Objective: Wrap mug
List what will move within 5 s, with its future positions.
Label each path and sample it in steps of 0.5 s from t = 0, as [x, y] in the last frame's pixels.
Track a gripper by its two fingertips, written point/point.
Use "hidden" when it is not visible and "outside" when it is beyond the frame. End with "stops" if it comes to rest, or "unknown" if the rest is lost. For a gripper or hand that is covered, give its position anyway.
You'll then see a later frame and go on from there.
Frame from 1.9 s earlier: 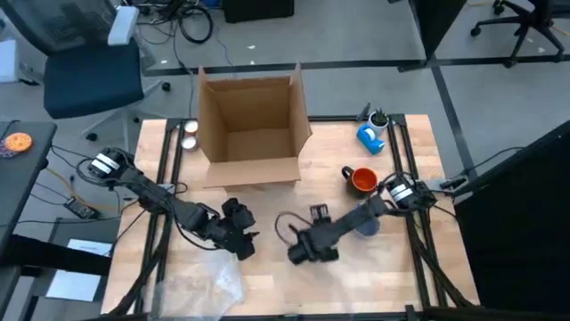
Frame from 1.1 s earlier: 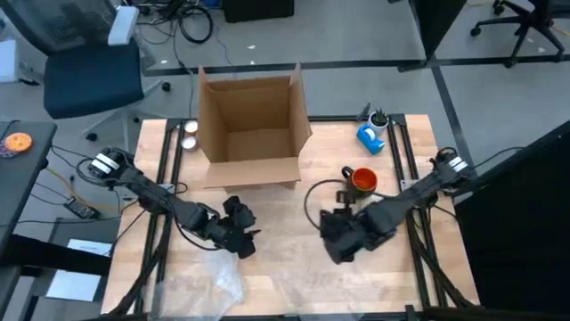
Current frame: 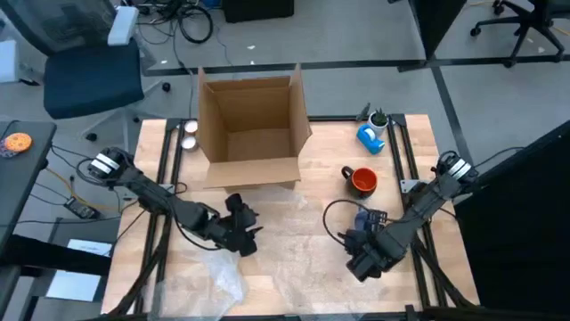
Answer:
blue mug: [365, 224] [364, 221] [356, 217] [342, 219] [321, 230] [306, 237] [317, 228] [317, 226] [314, 226] [313, 228] [310, 234]
clear bubble wrap sheet: [298, 251] [298, 251] [298, 251] [298, 251] [298, 251] [301, 250] [316, 244] [320, 242] [321, 242] [319, 242] [314, 244]
open cardboard box: [254, 128] [254, 128] [254, 128] [254, 128] [254, 128] [255, 128] [261, 125] [264, 123] [265, 123] [268, 123] [273, 124]
left gripper: [263, 227]/[259, 214] [265, 229]/[261, 216] [253, 228]/[248, 215] [243, 223]/[239, 210] [238, 211]/[235, 200] [237, 202]/[234, 192] [250, 207]/[246, 195] [254, 207]/[250, 195] [257, 207]/[253, 195] [261, 210]/[256, 199] [263, 215]/[260, 205]
right gripper: [338, 235]/[354, 227] [328, 221]/[355, 217] [325, 219]/[348, 215] [318, 221]/[337, 217] [306, 230]/[319, 225] [299, 236]/[307, 230] [310, 228]/[318, 223] [309, 228]/[317, 223] [306, 228]/[314, 224] [306, 230]/[314, 226] [304, 235]/[312, 230]

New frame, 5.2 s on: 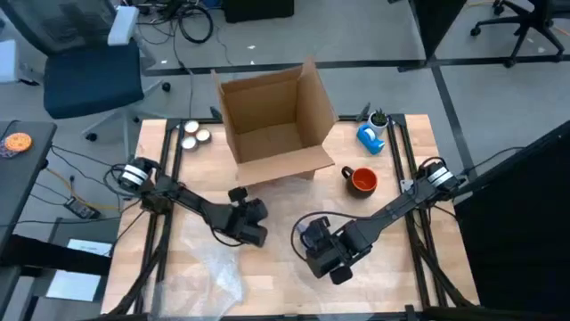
clear bubble wrap sheet: [313, 245] [311, 248] [313, 249] [322, 250] [330, 253] [333, 254] stops
left gripper: [264, 217]/[261, 208] [262, 223]/[260, 206] [264, 232]/[264, 209] [276, 238]/[277, 218] [290, 239]/[289, 232] [299, 241]/[297, 237] [306, 244]/[305, 240] [310, 250]/[309, 246] stops
right gripper: [303, 237]/[311, 232] [299, 240]/[307, 234] [301, 239]/[309, 235] [302, 236]/[310, 231] [302, 236]/[310, 231] [304, 239]/[313, 231] [308, 242]/[318, 233] [318, 245]/[328, 235] [309, 231]/[323, 224] [307, 231]/[319, 224] [304, 232]/[315, 224]

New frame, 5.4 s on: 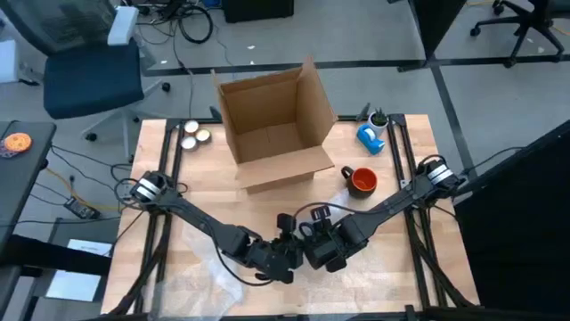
left gripper: [310, 245]/[308, 242] [306, 249]/[304, 245] [297, 243]/[294, 239] [298, 239]/[295, 235] [306, 239]/[303, 235] [295, 232]/[292, 228] [295, 234]/[292, 230] [290, 229]/[289, 226] [282, 227]/[281, 225] [288, 230]/[286, 226] [290, 231]/[289, 227]

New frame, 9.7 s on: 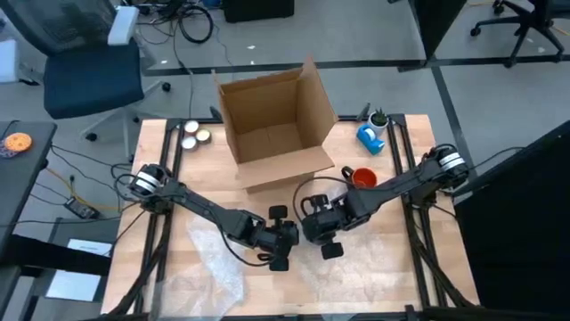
left gripper: [297, 232]/[296, 228] [301, 235]/[300, 231] [305, 239]/[304, 235] [300, 240]/[299, 235] [301, 235]/[299, 229] [311, 222]/[310, 217] [320, 213]/[319, 210] [324, 229]/[323, 226] [324, 233]/[323, 230] [325, 236]/[324, 233] [325, 238]/[324, 235]
right gripper: [304, 223]/[309, 219] [307, 228]/[312, 225] [311, 230]/[317, 227] [313, 230]/[319, 226] [313, 232]/[318, 229] [312, 233]/[318, 229] [312, 233]/[317, 229] [314, 235]/[320, 232] [328, 236]/[331, 232] [327, 233]/[331, 229] [325, 233]/[329, 229]

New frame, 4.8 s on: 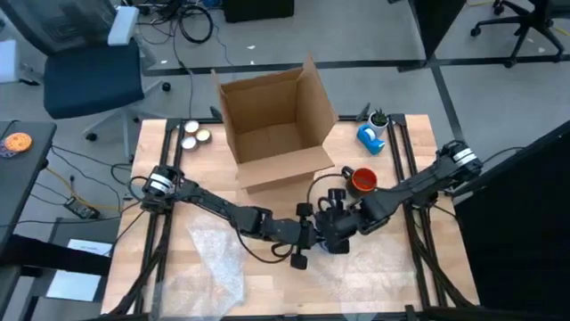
clear bubble wrap sheet: [351, 254] [351, 254] [351, 254] [351, 254] [351, 254] [350, 254] [348, 255] [344, 258] stops
left gripper: [325, 238]/[324, 235] [325, 238]/[324, 235] [324, 237]/[323, 234] [324, 238]/[323, 234] [324, 238]/[323, 235] [324, 238]/[323, 235] [325, 236]/[324, 233] [325, 235]/[324, 232] [322, 233]/[321, 227] [323, 228]/[322, 219] [308, 250]/[306, 241]
right gripper: [324, 230]/[329, 226] [325, 236]/[330, 232] [320, 237]/[325, 233] [326, 226]/[330, 221] [332, 216]/[335, 209] [335, 207]/[338, 200] [329, 210]/[331, 204] [326, 218]/[328, 214] [329, 229]/[330, 225] stops

